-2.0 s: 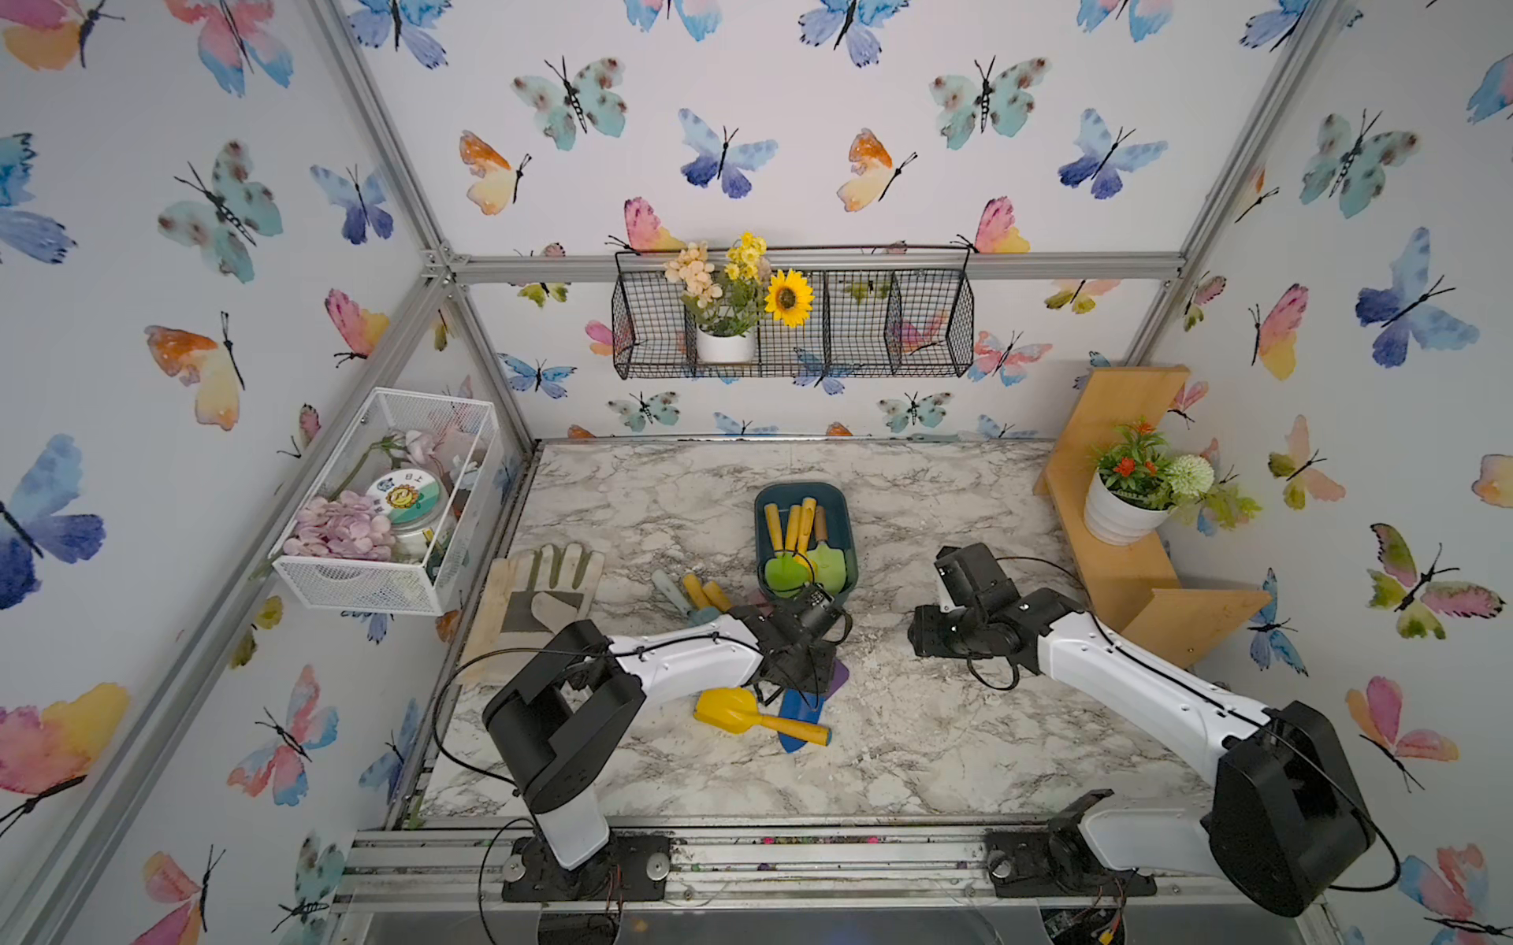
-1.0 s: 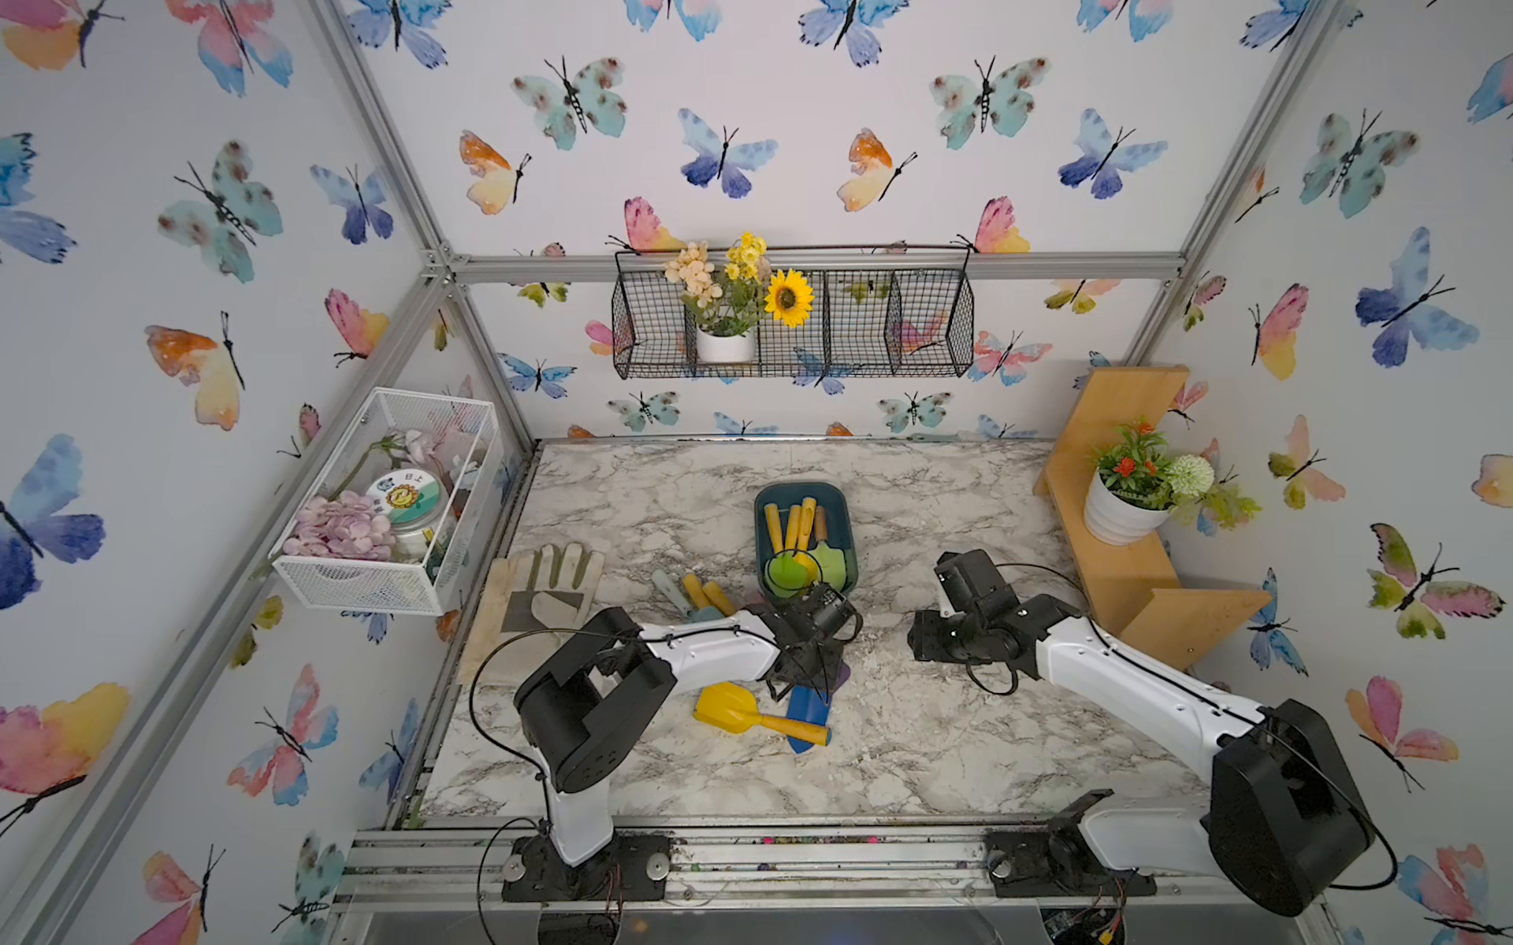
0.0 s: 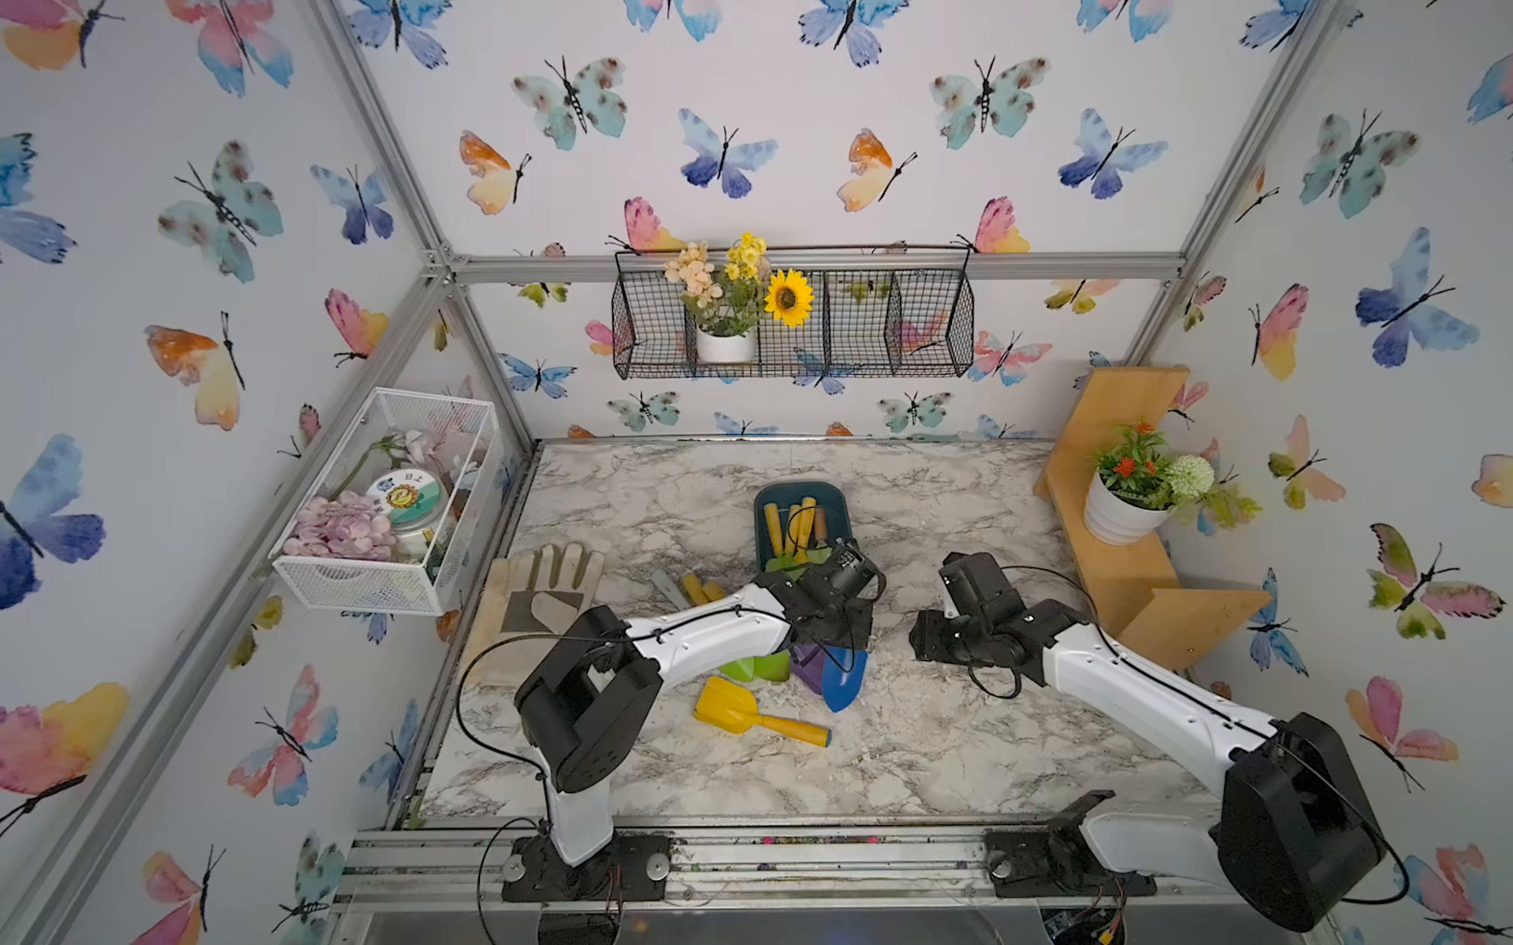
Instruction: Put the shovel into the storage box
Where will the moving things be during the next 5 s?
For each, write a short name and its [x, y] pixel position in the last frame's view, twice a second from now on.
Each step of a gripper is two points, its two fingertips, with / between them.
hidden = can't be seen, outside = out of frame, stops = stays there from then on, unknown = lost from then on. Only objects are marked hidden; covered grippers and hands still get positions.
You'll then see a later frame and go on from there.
blue shovel with wooden handle: [844, 652] [837, 611] [808, 542] [823, 534] [824, 539] stops
left gripper: [837, 638]/[851, 638] [830, 595]/[844, 595] [801, 530]/[815, 530] [816, 522]/[830, 522] [817, 528]/[831, 528] [817, 535]/[833, 535] [811, 539]/[837, 539] [804, 541]/[835, 541] [766, 581]/[797, 581] [731, 634]/[761, 634] [731, 677]/[761, 673]
right gripper: [912, 626]/[912, 650] [912, 626]/[912, 649] [913, 625]/[913, 648] [915, 631]/[915, 654] [915, 633]/[915, 657] [914, 636]/[914, 659] [911, 636]/[911, 659] [904, 621]/[906, 644] [885, 608]/[890, 632] [856, 620]/[862, 644] [853, 623]/[860, 647]

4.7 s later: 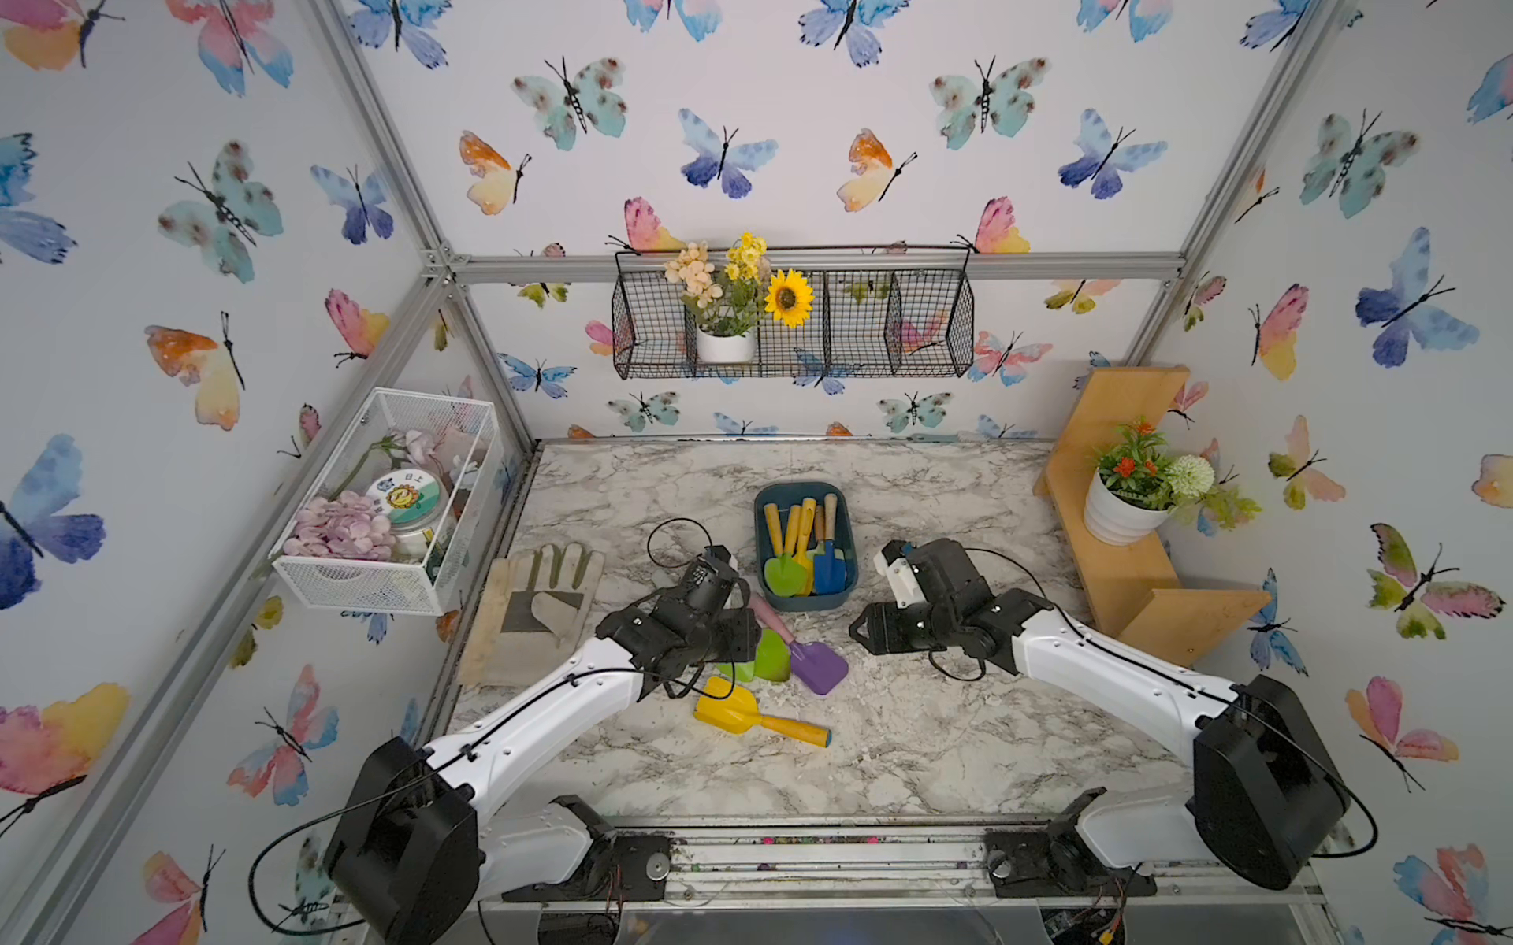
yellow shovel: [759, 713] [759, 713] [759, 717] [759, 726] [758, 732] [756, 731] [758, 732] [761, 739] [775, 720] [790, 652] [797, 576]
left gripper: [721, 654]/[752, 654] [738, 691]/[767, 685] [756, 724]/[782, 709] [774, 744]/[794, 723] [784, 745]/[796, 726] [785, 739]/[792, 723] [783, 734]/[792, 728] [779, 725]/[791, 732] [786, 697]/[798, 707] [792, 629]/[805, 635] [793, 556]/[808, 557]

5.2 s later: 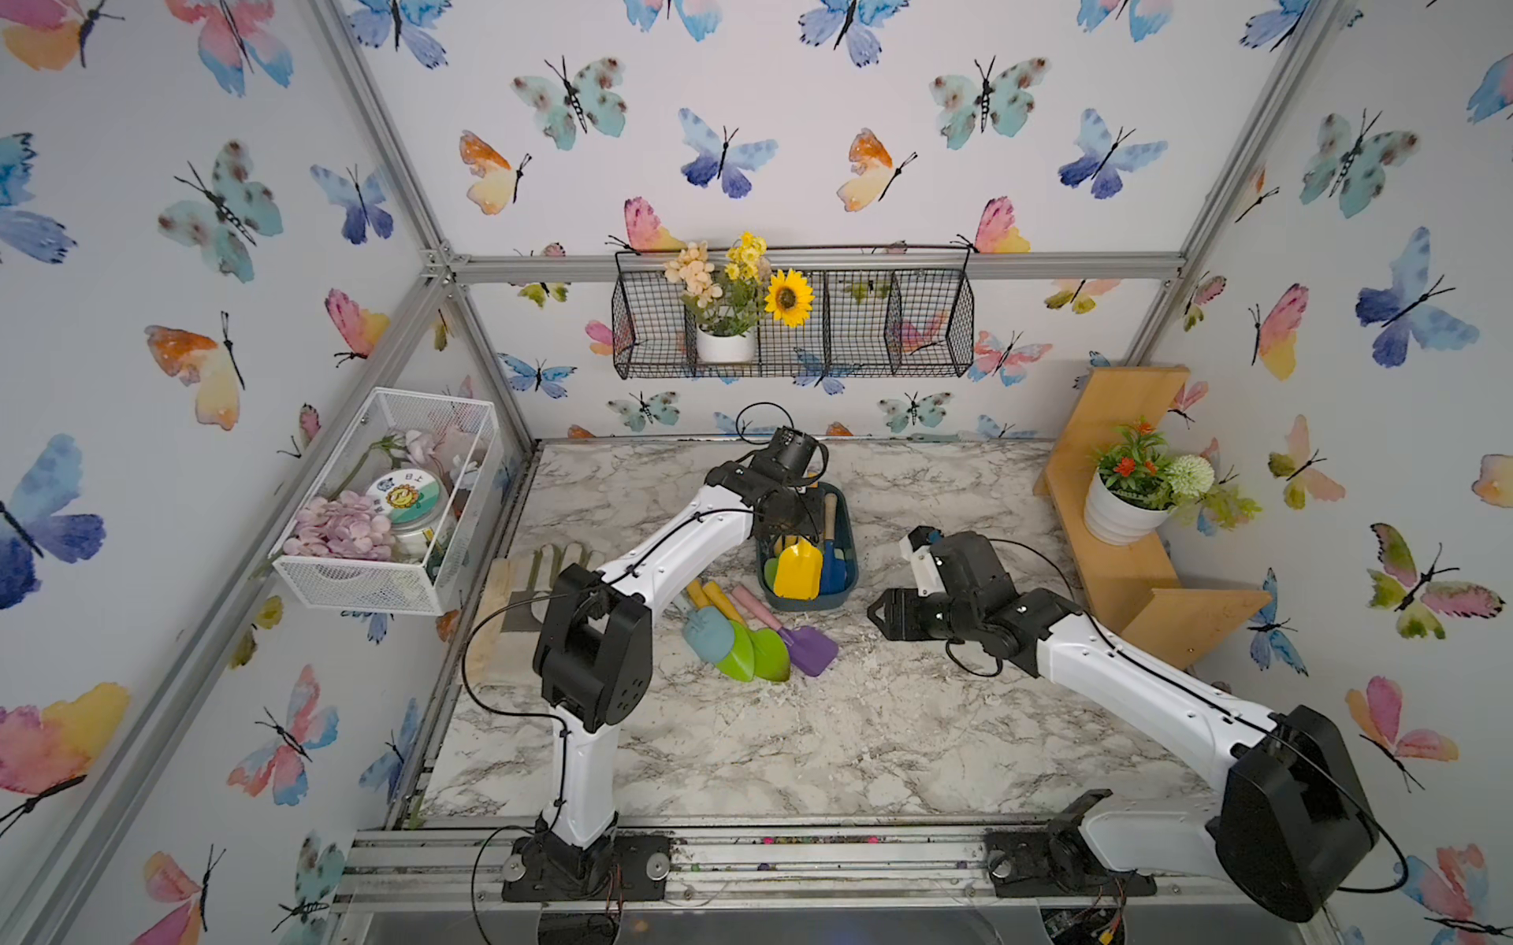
left gripper: [794, 529]/[809, 529] [791, 526]/[805, 526] [783, 520]/[797, 520] [780, 529]/[794, 529] [766, 539]/[794, 536] [761, 550]/[790, 548] [730, 593]/[759, 588] [690, 626]/[716, 617] [668, 626]/[693, 613] [664, 620]/[687, 606] [669, 614]/[692, 601]
right gripper: [868, 607]/[875, 631] [869, 607]/[876, 631] [872, 610]/[880, 633] [872, 610]/[880, 633] [872, 610]/[880, 633] [868, 605]/[875, 628] [851, 598]/[858, 621] [827, 602]/[837, 624] [799, 621]/[810, 641] stops

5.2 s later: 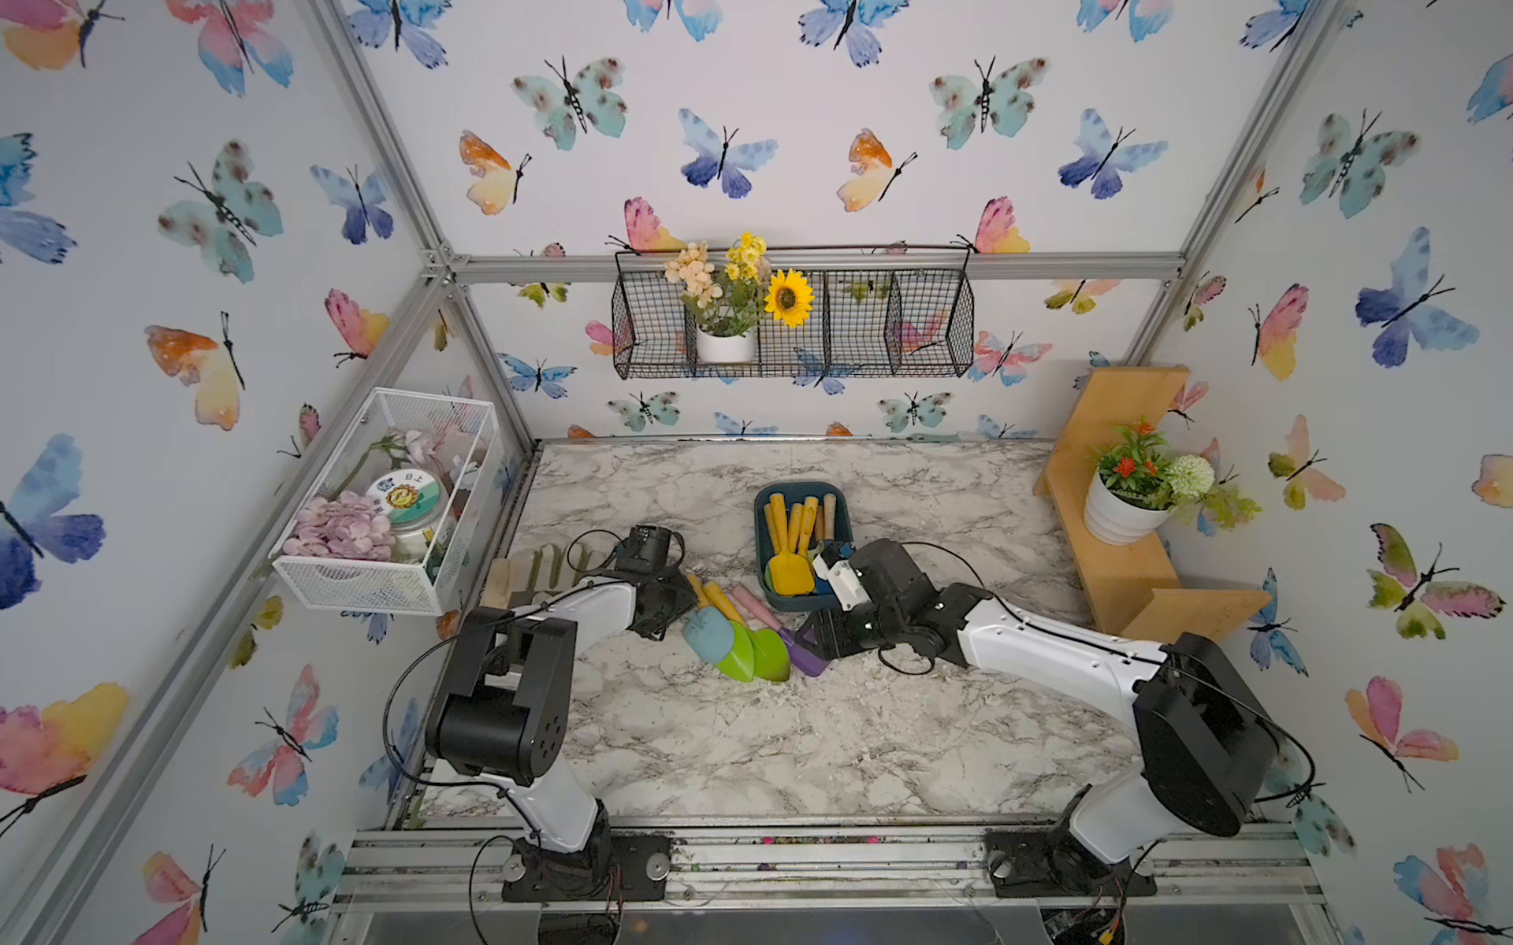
light blue shovel: [695, 617] [688, 619] [683, 612] [710, 607] [764, 581] [801, 553] stops
left gripper: [671, 612]/[693, 600] [676, 610]/[688, 605] [671, 600]/[683, 595] [699, 595]/[710, 591] [755, 567]/[767, 565] [792, 539]/[804, 537] [806, 532]/[818, 532] [804, 534]/[818, 534] [798, 540]/[817, 540] [789, 546]/[818, 545] [770, 555]/[798, 552]
right gripper: [794, 628]/[806, 650] [797, 628]/[809, 650] [799, 626]/[811, 647] [807, 618]/[819, 639] [830, 605]/[839, 626] [861, 603]/[868, 627] stops

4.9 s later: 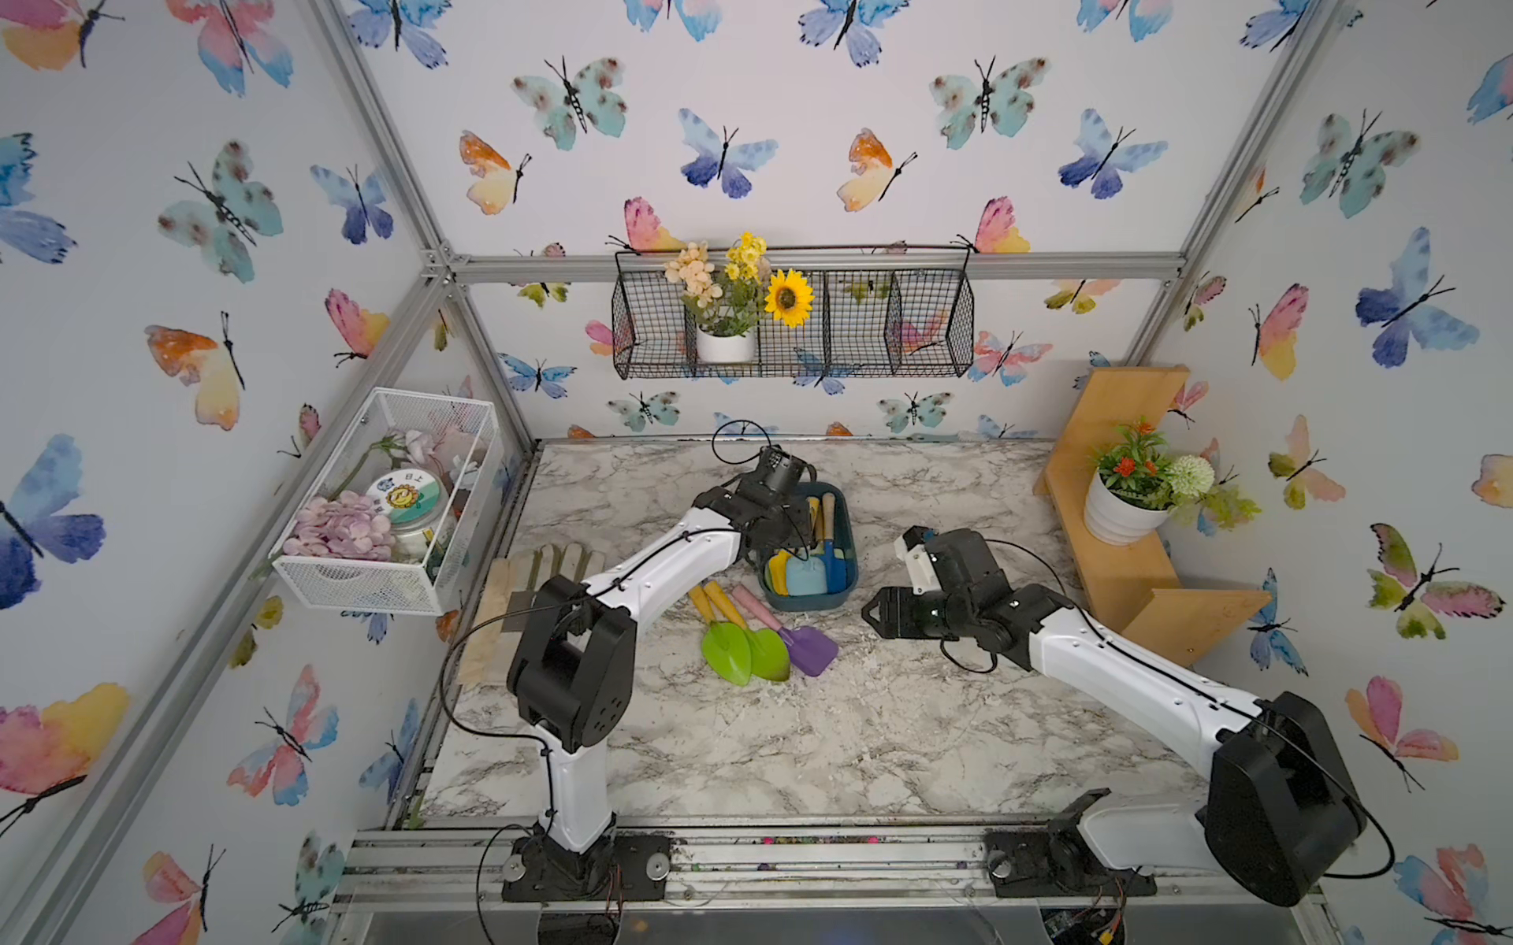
green shovel with yellow handle: [719, 633] [719, 633] [719, 633] [719, 633] [719, 633] [717, 633] [714, 634] [708, 637] [711, 627] [742, 595] [776, 564]
left gripper: [778, 546]/[806, 543] [738, 593]/[766, 586] [696, 621]/[722, 610] [678, 633]/[704, 619] [686, 631]/[710, 617] [692, 627]/[713, 615] [696, 624]/[713, 616] [697, 624]/[712, 618] [701, 612]/[715, 608] [734, 579]/[748, 576] [767, 547]/[781, 545]
right gripper: [860, 607]/[868, 631] [846, 595]/[853, 619] [814, 608]/[824, 630] [783, 619]/[794, 640] [781, 619]/[792, 640] [780, 619]/[792, 640] [781, 619]/[793, 640] [782, 619]/[794, 640] [784, 617]/[796, 638] [811, 592]/[821, 613] [845, 583]/[852, 606]

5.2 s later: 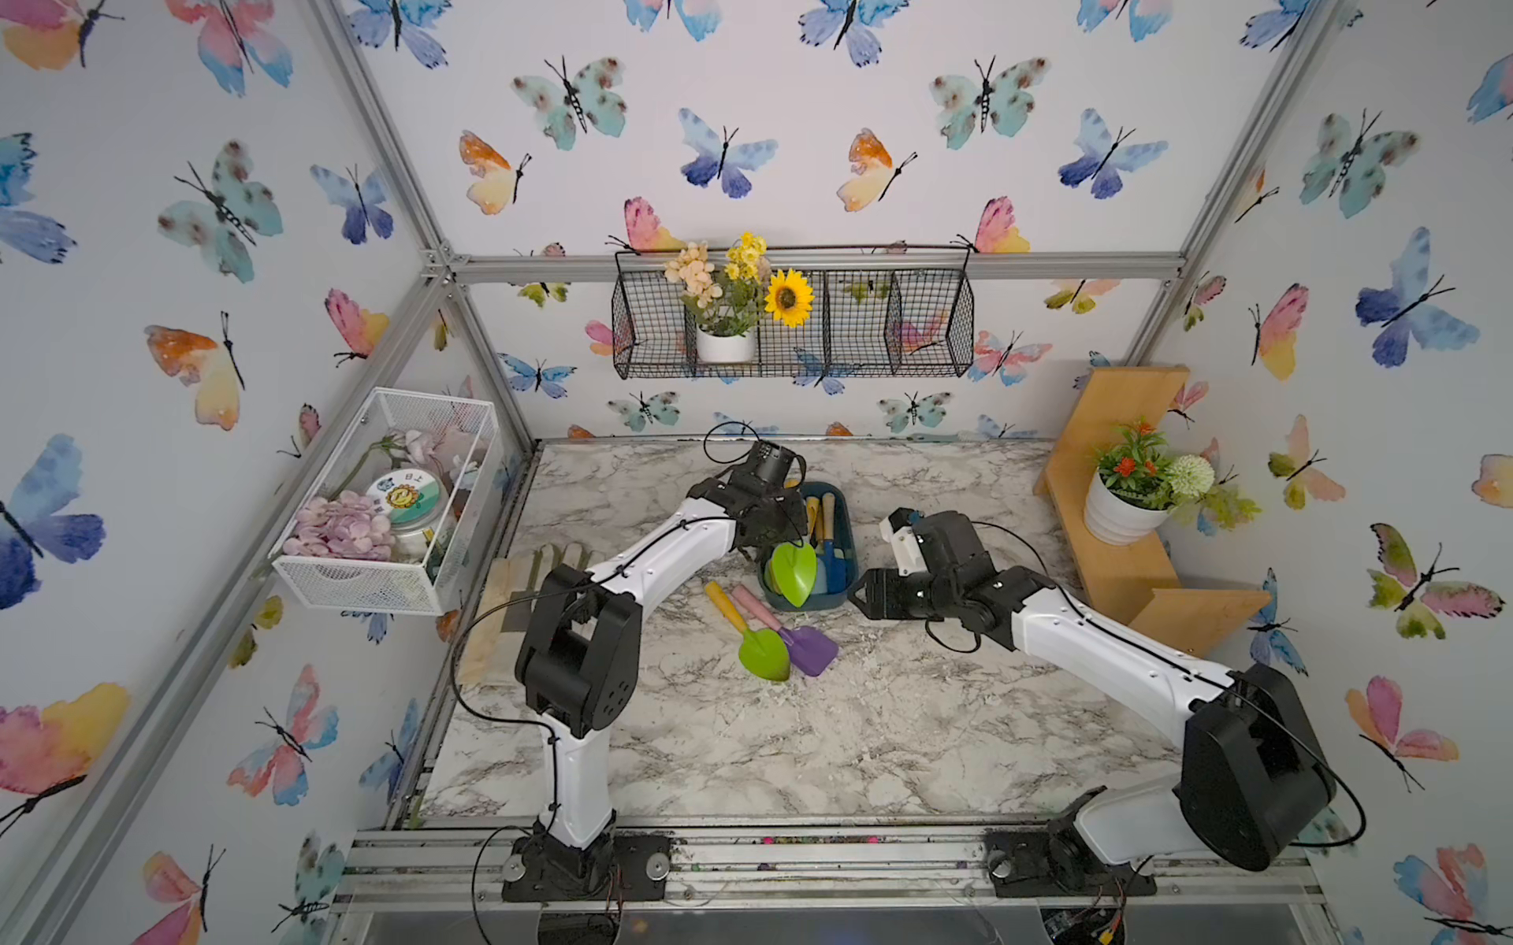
left gripper: [778, 536]/[792, 534] [778, 531]/[792, 530] [775, 534]/[789, 534] [767, 539]/[790, 538] [762, 541]/[790, 539] [751, 556]/[779, 552] [735, 579]/[764, 572] [720, 614]/[746, 602] [717, 631]/[742, 617] stops
right gripper: [851, 588]/[858, 612] [853, 592]/[860, 615] [853, 593]/[860, 617] [853, 593]/[860, 617] [853, 593]/[860, 617] [847, 589]/[854, 613] [837, 584]/[844, 607] [806, 604]/[817, 625] [790, 617]/[801, 638] stops

